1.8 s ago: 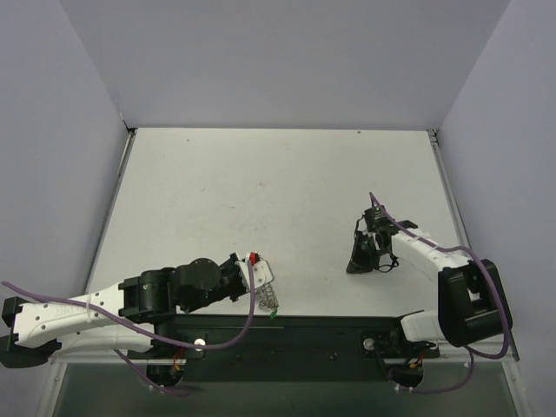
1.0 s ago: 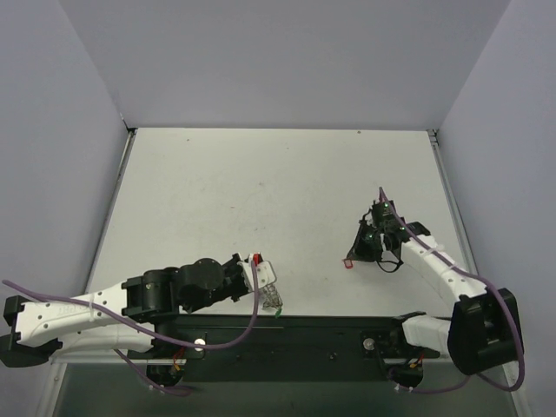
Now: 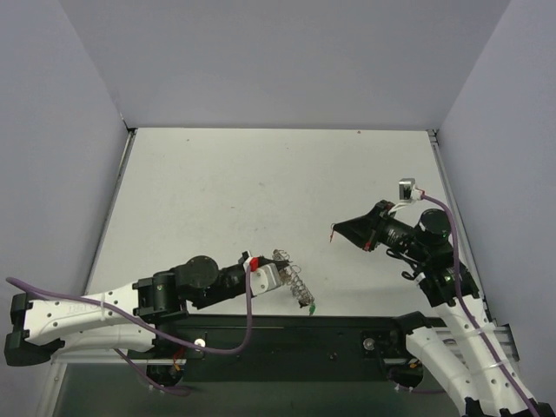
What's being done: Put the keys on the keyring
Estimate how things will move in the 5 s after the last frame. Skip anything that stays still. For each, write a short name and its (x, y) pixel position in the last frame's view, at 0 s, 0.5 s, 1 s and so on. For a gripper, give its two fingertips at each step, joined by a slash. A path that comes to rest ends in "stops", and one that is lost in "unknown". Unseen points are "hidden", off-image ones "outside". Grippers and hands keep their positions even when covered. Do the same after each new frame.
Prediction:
key with red tag: (332, 233) (322, 243) (317, 254) (312, 255) (307, 260) stops
robot's left gripper: (288, 262)/(288, 262) (294, 261)/(294, 261) (293, 256)/(293, 256) (297, 256)/(297, 256) stops
robot's right gripper: (334, 224)/(334, 224) (324, 235)/(324, 235) (317, 247)/(317, 247) (312, 247)/(312, 247) (306, 251)/(306, 251) stops

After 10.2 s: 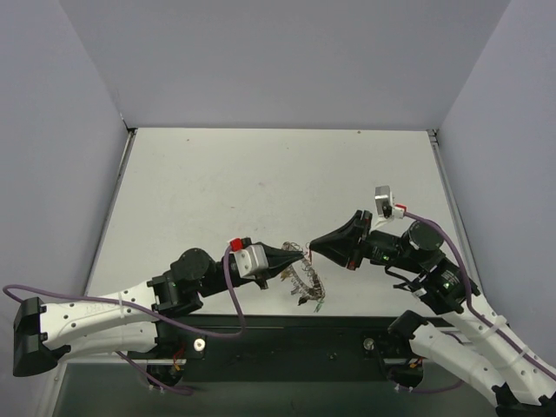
large metal keyring with small rings: (303, 272) (301, 263) (301, 264) (298, 269) (294, 281) (295, 286) stops
key with red tag: (310, 253) (311, 252) (310, 253) (309, 263) (306, 275) (305, 280) stops
robot's left gripper: (302, 253)/(302, 253) (299, 248)/(299, 248) (301, 247)/(301, 247) (293, 251)/(293, 251) (294, 269)/(294, 269) (295, 274)/(295, 274) stops
robot's right gripper: (309, 243)/(309, 243) (310, 241)/(310, 241) (309, 241)/(309, 241) (307, 252)/(307, 252) (302, 268)/(302, 268) stops

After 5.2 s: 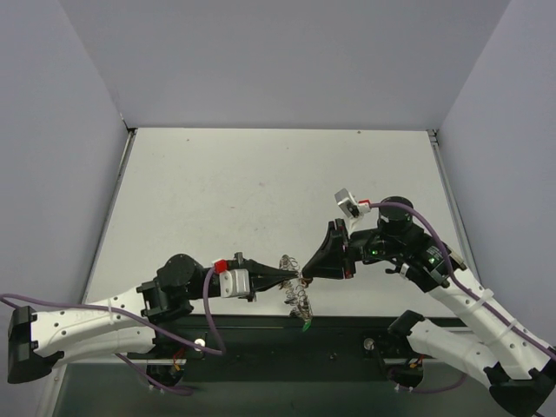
robot's right gripper: (301, 271)/(301, 271) (310, 275)/(310, 257) (311, 273)/(310, 246) (310, 268)/(308, 251) (308, 270)/(306, 258) (306, 268)/(305, 266) (306, 267)/(305, 266) (305, 268)/(304, 265) (303, 270)/(302, 266) (306, 272)/(305, 258) (306, 269)/(305, 258)

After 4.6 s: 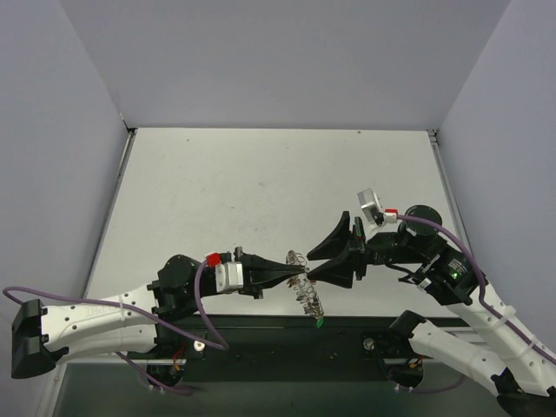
large metal keyring with small rings: (305, 284) (304, 284) (303, 283) (303, 282) (301, 286) (300, 285) (310, 290) (315, 295) stops
key with red tag: (311, 278) (311, 278) (312, 277) (312, 276) (310, 275) (310, 278) (319, 281) (326, 288) stops
robot's left gripper: (303, 269)/(303, 269) (303, 269)/(303, 269) (303, 268)/(303, 268) (303, 267)/(303, 267) (297, 260)/(300, 278) (291, 247)/(296, 273) (303, 247)/(308, 283) (304, 273)/(305, 295) (311, 274)/(311, 286) (318, 278)/(317, 287) (319, 282)/(319, 284)
robot's right gripper: (306, 271)/(305, 257) (305, 267)/(305, 259) (303, 265)/(303, 258) (303, 262)/(303, 262) (301, 265)/(301, 265) (302, 266)/(302, 266) (312, 269)/(312, 269) (317, 277)/(317, 277) stops

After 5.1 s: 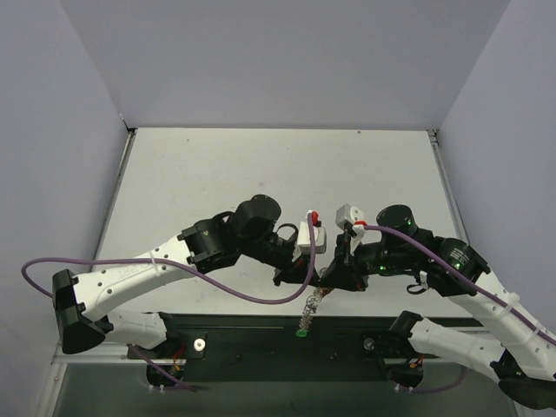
large metal keyring with small rings: (314, 298) (314, 299) (312, 289) (311, 284) (309, 283) (310, 284) (306, 286) (303, 285) (304, 283) stops
key with red tag: (326, 291) (323, 290) (319, 282) (320, 274) (320, 270) (318, 273) (314, 277) stops
robot's left gripper: (319, 284)/(319, 284) (316, 284)/(316, 284) (315, 273)/(315, 273) (316, 267)/(316, 267) (316, 267)/(316, 267) (314, 267)/(314, 267) (307, 268)/(307, 268) stops
robot's right gripper: (317, 279)/(317, 279) (322, 278)/(327, 255) (318, 279)/(325, 253) (318, 270)/(320, 261) (318, 265)/(318, 265) (318, 276)/(322, 257) (317, 285)/(320, 257) (311, 275)/(312, 264) (310, 271)/(310, 270) stops

